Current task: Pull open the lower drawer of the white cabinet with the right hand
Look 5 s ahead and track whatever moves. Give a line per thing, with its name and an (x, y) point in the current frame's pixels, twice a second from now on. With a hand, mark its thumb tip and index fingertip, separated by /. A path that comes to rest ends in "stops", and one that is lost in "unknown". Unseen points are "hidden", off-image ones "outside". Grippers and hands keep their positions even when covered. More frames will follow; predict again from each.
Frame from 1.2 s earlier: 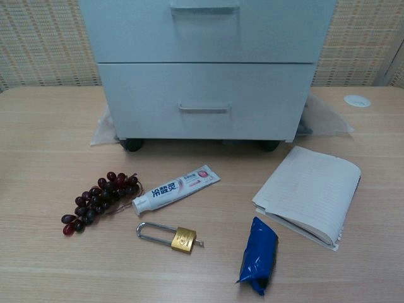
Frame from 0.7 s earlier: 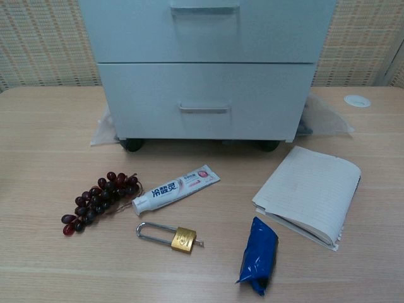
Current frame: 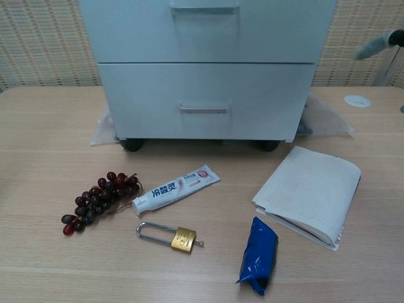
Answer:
white drawer with handle: (206, 100) (206, 100) (206, 100) (206, 100) (206, 103) (206, 107) (206, 114) (206, 118) stops
right robot hand: (401, 109)/(355, 58) (309, 110)/(271, 73) (264, 126)/(232, 94) (242, 134)/(211, 107) (240, 141)/(209, 112) (245, 151)/(210, 122) (246, 166)/(206, 135) (247, 180)/(198, 146) (304, 160)/(252, 123) (388, 120)/(341, 83) outside

